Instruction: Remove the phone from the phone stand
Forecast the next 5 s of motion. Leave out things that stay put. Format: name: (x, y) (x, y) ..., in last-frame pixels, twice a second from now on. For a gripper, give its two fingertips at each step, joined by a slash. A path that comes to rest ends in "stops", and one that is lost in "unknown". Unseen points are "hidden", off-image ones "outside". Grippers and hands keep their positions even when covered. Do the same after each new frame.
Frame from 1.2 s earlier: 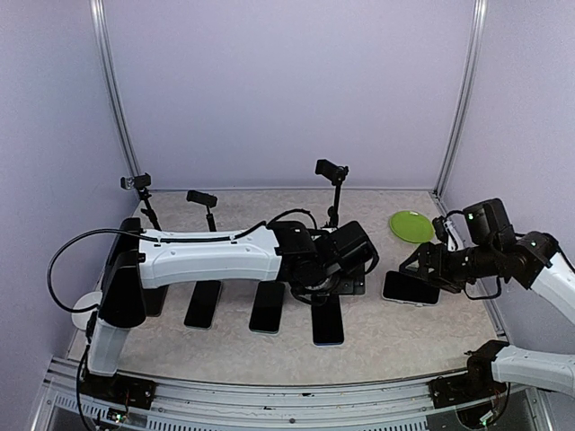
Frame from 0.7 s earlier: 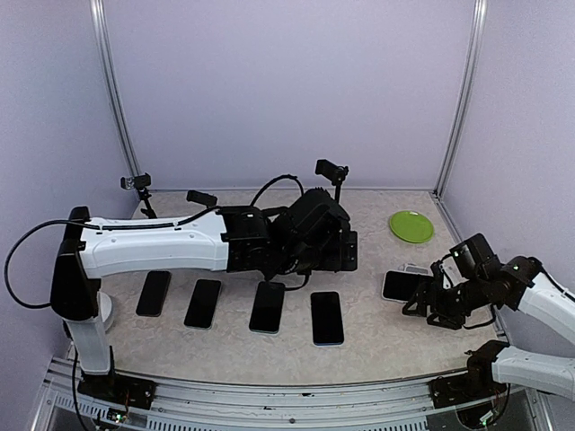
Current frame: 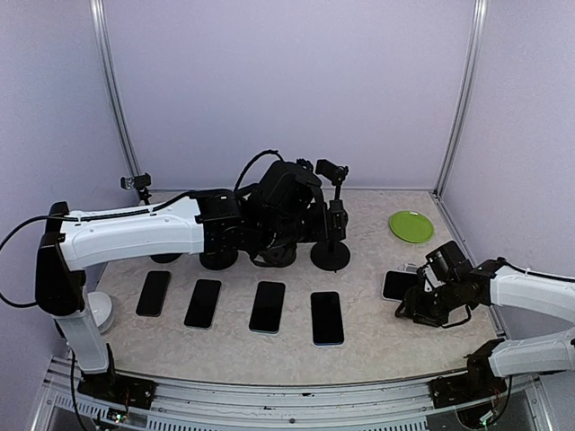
phone in white case: (411, 288) (410, 286) (405, 280) (398, 268) (396, 262) stops
white phone stand: (411, 285) (410, 283) (405, 276) (398, 265) (395, 259) stops
robot's left gripper: (303, 222)/(346, 218) (299, 218)/(341, 213) (297, 216)/(338, 211) (291, 219)/(331, 214) (289, 222)/(329, 217) (288, 220)/(328, 215) (286, 220)/(325, 214) (283, 214)/(322, 208) (280, 213)/(318, 207) stops
robot's right gripper: (397, 313)/(414, 319) (395, 307)/(413, 311) (392, 300)/(409, 301) (386, 288)/(402, 289) (380, 280)/(398, 281) (378, 264)/(407, 266) (402, 227)/(430, 242) (421, 240)/(438, 270) (420, 250)/(427, 284) (419, 243)/(422, 276) (415, 243)/(417, 277)

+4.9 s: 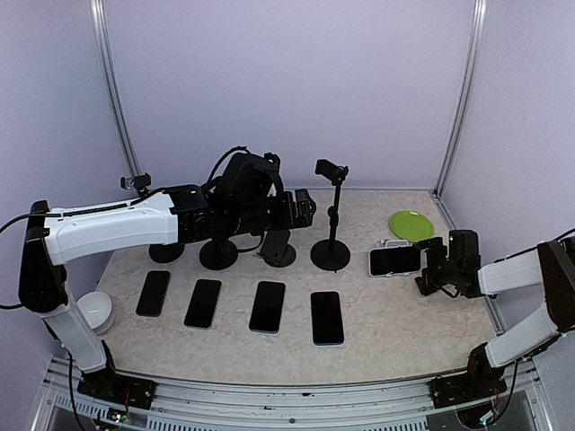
phone in white case: (395, 260) (394, 260) (393, 260) (393, 260) (396, 253) (399, 256) (399, 275) (399, 302) (393, 312) stops
robot's left gripper: (275, 213)/(314, 207) (273, 212)/(311, 206) (270, 212)/(307, 205) (268, 215)/(306, 209) (268, 216)/(305, 211) (263, 211)/(302, 207) (249, 215)/(287, 213) (243, 217)/(281, 214) (235, 212)/(273, 208) (230, 209)/(268, 204) (224, 209)/(262, 205)
robot's right gripper: (415, 244)/(417, 277) (413, 238)/(413, 272) (408, 242)/(407, 271) (410, 244)/(408, 270) (413, 236)/(411, 263) (407, 226)/(416, 252) (391, 244)/(411, 259) (381, 283)/(407, 287) (373, 293)/(400, 295) (372, 294)/(398, 297) (366, 283)/(400, 287)

